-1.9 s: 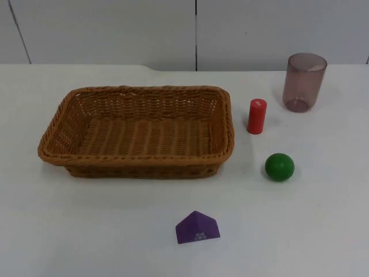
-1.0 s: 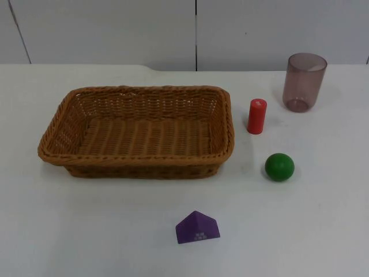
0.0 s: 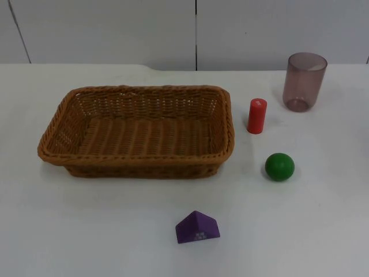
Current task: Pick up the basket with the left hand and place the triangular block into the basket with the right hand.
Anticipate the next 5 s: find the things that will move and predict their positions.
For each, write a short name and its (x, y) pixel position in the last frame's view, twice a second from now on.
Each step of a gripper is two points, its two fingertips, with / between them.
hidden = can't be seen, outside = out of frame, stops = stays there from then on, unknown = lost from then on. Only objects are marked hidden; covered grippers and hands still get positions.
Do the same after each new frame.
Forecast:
brown wicker basket: (137, 131) (137, 131) (137, 131) (137, 131) (137, 131) (143, 131) (144, 117) (137, 59) (102, 30) (85, 27) (83, 28)
robot's left gripper: outside outside/(27, 28) (27, 89)/(77, 84) (48, 133)/(93, 126) (50, 144)/(94, 136) (69, 144)/(75, 143) (68, 123)/(74, 121) (50, 72)/(56, 68) (23, 51)/(30, 47) outside/(1, 50) outside/(0, 50)
robot's right gripper: outside outside outside outside outside outside outside outside (352, 84)/outside (246, 191)/(264, 146) (208, 224)/(215, 180)

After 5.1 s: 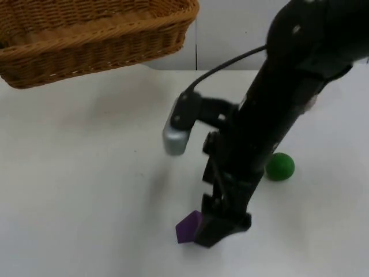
brown wicker basket: (83, 28) (83, 28) (83, 28) (83, 28) (104, 36) (162, 56) (183, 60) stops
purple triangular block: (197, 228) (196, 224) (195, 220) (209, 136) (219, 30) hidden (212, 47) (206, 60) (205, 63) stops
robot's left gripper: outside/(0, 50) outside/(0, 50) outside/(0, 50) outside/(0, 50) (5, 56)/(12, 52) (66, 69)/(72, 66) (87, 72)/(94, 68) stops
robot's right gripper: (203, 239)/(209, 193) (201, 254)/(207, 209) (203, 234)/(206, 219) (211, 152)/(221, 140) (227, 19)/(244, 10) outside (206, 31)/(222, 22) (207, 52)/(230, 41) (199, 36)/(246, 12) outside outside

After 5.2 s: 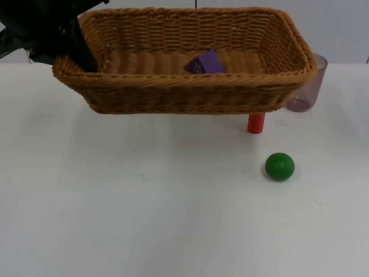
brown wicker basket: (185, 61) (155, 48) (153, 82) (161, 113) (171, 143) (181, 173) stops
purple triangular block: (205, 64) (179, 57) (179, 92) (186, 122) (194, 150) (202, 178) stops
robot's left gripper: (87, 71)/(94, 67) (57, 46)/(65, 44) (57, 60)/(64, 57) (74, 159)/(81, 157) (92, 178)/(99, 175) (88, 183)/(104, 177) (63, 178)/(114, 162) outside/(57, 40) outside outside outside

